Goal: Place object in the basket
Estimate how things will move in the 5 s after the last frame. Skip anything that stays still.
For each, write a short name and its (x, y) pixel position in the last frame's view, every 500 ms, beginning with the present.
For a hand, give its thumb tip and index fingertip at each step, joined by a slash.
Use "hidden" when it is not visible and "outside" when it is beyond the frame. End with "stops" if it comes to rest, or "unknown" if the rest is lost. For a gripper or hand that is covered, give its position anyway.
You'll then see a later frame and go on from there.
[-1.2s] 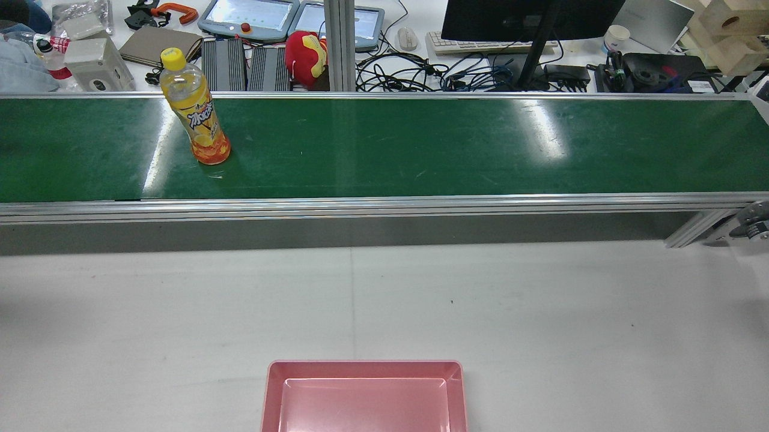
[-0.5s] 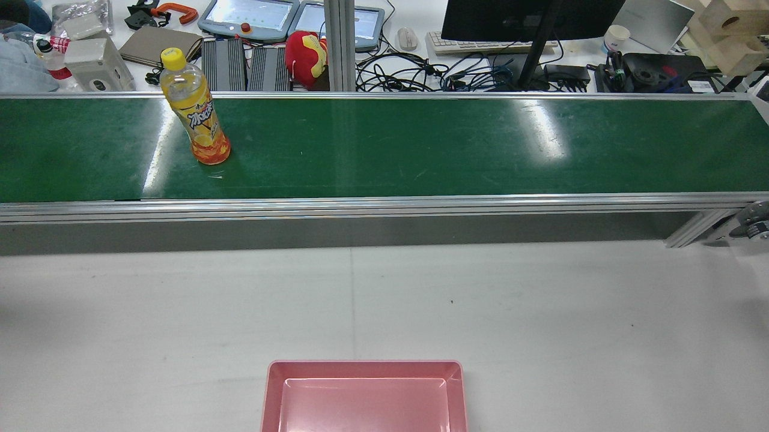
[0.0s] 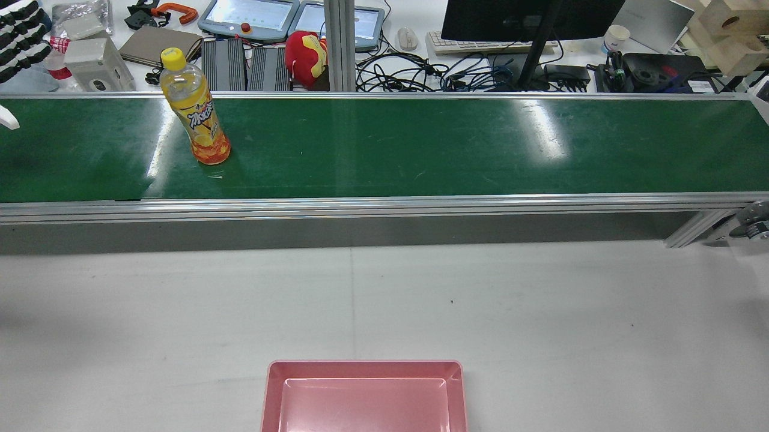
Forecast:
orange drink bottle with yellow cap: (195, 108) (195, 108) (195, 108) (195, 108) (195, 108) (195, 108) (191, 109) (186, 111) (199, 124) (245, 155) (300, 222)
five-fingered robot hand: (17, 126)/(37, 6) (67, 126)/(82, 12) (117, 126)/(127, 18) (164, 126)/(170, 25) (178, 129)/(190, 32) (193, 131)/(211, 39) (196, 131)/(212, 64) (194, 129)/(206, 97) (209, 139)/(218, 130) (254, 172)/(265, 165) (307, 243)/(318, 234)

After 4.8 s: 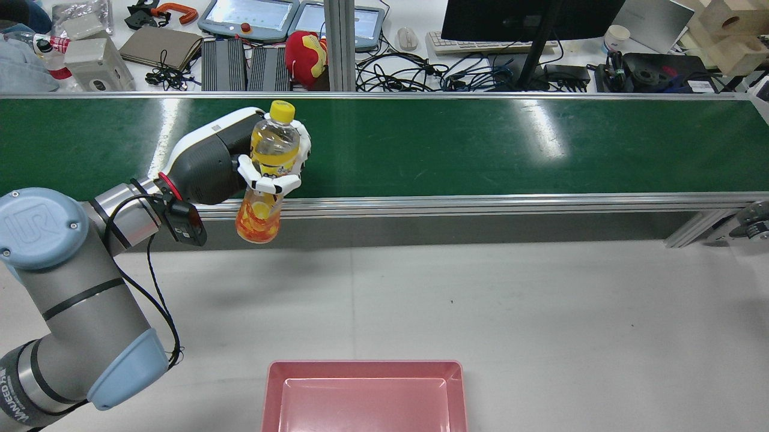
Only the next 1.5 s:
orange drink bottle with yellow cap: (269, 172) (328, 275) (366, 369) (381, 379)
five-fingered robot hand: (278, 190)/(288, 182) (335, 300)/(346, 290) (374, 402)/(390, 388) (377, 431)/(421, 386)

